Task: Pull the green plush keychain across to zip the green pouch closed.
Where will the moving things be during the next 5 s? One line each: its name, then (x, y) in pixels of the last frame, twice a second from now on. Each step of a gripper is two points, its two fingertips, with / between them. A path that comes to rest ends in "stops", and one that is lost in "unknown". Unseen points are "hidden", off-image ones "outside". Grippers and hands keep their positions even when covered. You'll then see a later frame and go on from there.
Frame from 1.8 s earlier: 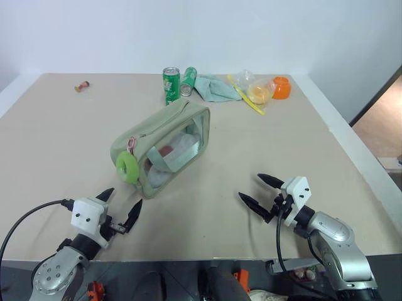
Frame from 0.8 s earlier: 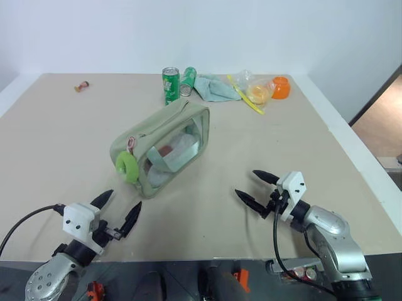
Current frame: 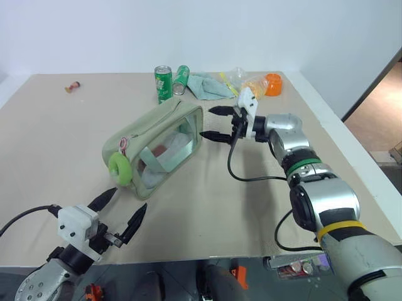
green pouch: (154, 147) (148, 145) (146, 145) (156, 143) (181, 145) (190, 148) (189, 147) (188, 146) (195, 149) (207, 152) (207, 151)
green plush keychain: (120, 169) (111, 173) (102, 160) (104, 150) (124, 145) (132, 144) (132, 142) (133, 138) (138, 139) (148, 143) (151, 145)
left gripper: (117, 187)/(147, 203) (109, 189)/(141, 201) (107, 184)/(138, 197) (105, 175)/(134, 189) (114, 164)/(140, 181) (125, 165)/(148, 182) (125, 166)/(148, 183) (125, 167)/(148, 184) (124, 167)/(147, 184) (126, 166)/(148, 183) (136, 153)/(157, 169)
right gripper: (208, 110)/(199, 133) (184, 97)/(175, 124) (186, 106)/(180, 120) (200, 114)/(195, 121) (227, 129)/(222, 136) (237, 143)/(230, 149) (236, 146)/(227, 153) (234, 148)/(226, 155) (241, 156)/(234, 161) (252, 160)/(245, 165) (252, 155)/(245, 160)

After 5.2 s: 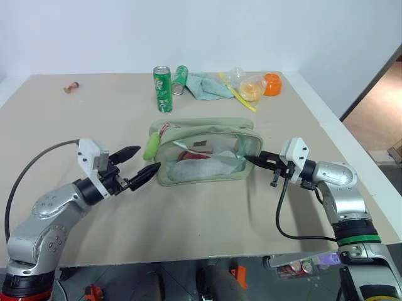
green plush keychain: (151, 145) (151, 145) (151, 142) (158, 112) (178, 118) (185, 123) (184, 126) (184, 126) (184, 126) (187, 127) (191, 127)
left gripper: (141, 147)/(161, 162) (147, 137)/(168, 154) (153, 145)/(156, 148) (158, 114)/(161, 118) (178, 118)/(182, 126) (173, 119)/(183, 139) (154, 121)/(168, 145) (156, 136)/(165, 146) (158, 144)/(164, 147) (160, 144)/(165, 147) (163, 144)/(168, 147)
right gripper: (251, 152)/(244, 157) (250, 151)/(243, 156) (249, 151)/(242, 156) (249, 151)/(242, 156) (249, 152)/(242, 157) (249, 152)/(242, 157) (249, 151)/(242, 156) (248, 150)/(241, 155) (251, 143)/(243, 151) (264, 107)/(249, 132) (237, 91)/(225, 127)

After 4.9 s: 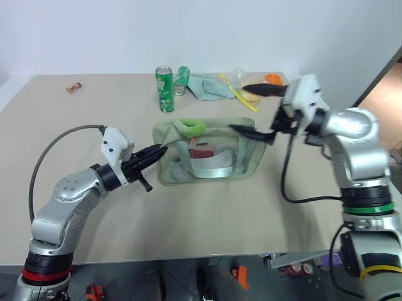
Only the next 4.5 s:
green pouch: (209, 150) (212, 151) (215, 151) (216, 151) (218, 150) stops
green plush keychain: (190, 127) (194, 128) (198, 127) (207, 107) (223, 101) (241, 95) (282, 103) (294, 129) (278, 155) (271, 163)
left gripper: (163, 144)/(168, 147) (166, 145)/(172, 147) (169, 145)/(175, 148) (169, 144)/(175, 147) (171, 142)/(176, 145) (171, 141)/(176, 144) (171, 140)/(176, 144) (173, 142)/(178, 145) (172, 141)/(178, 144) (150, 127)/(170, 139)
right gripper: (241, 88)/(229, 125) (218, 106)/(212, 132) (201, 122)/(199, 135) (212, 104)/(208, 113) (228, 96)/(223, 104) (247, 89)/(242, 97) (287, 99)/(282, 104) (301, 126)/(296, 131) (281, 149)/(277, 154) (296, 150)/(276, 164)

